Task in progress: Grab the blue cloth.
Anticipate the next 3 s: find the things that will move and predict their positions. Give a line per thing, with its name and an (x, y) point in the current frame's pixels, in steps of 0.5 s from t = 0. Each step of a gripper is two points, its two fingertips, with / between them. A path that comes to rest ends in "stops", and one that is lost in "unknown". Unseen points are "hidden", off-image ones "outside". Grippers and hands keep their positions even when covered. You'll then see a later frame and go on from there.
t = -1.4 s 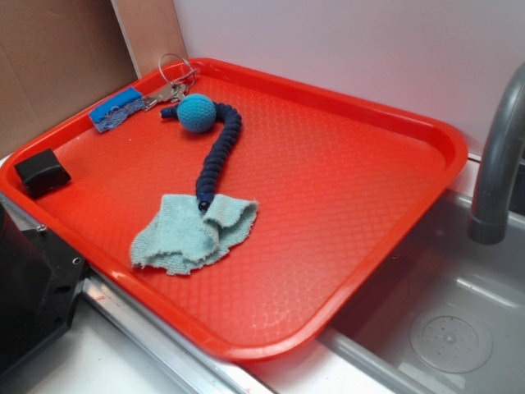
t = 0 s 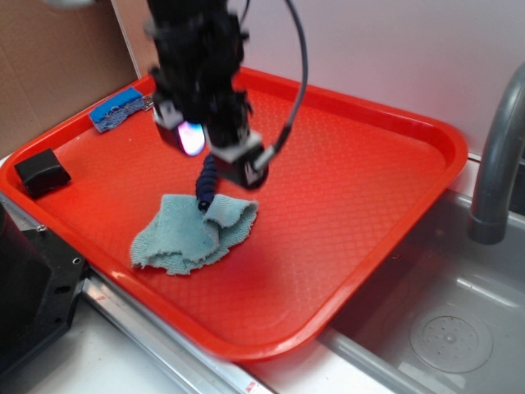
light blue cloth: (194, 233) (194, 233) (194, 233) (194, 233) (194, 233) (188, 230) (183, 164)
robot's right gripper: (200, 127)/(250, 150) (210, 191)/(260, 216) (200, 220)/(253, 244) (170, 231)/(224, 257) (202, 219)/(258, 240) (218, 220)/(250, 232) (174, 127)/(188, 132)

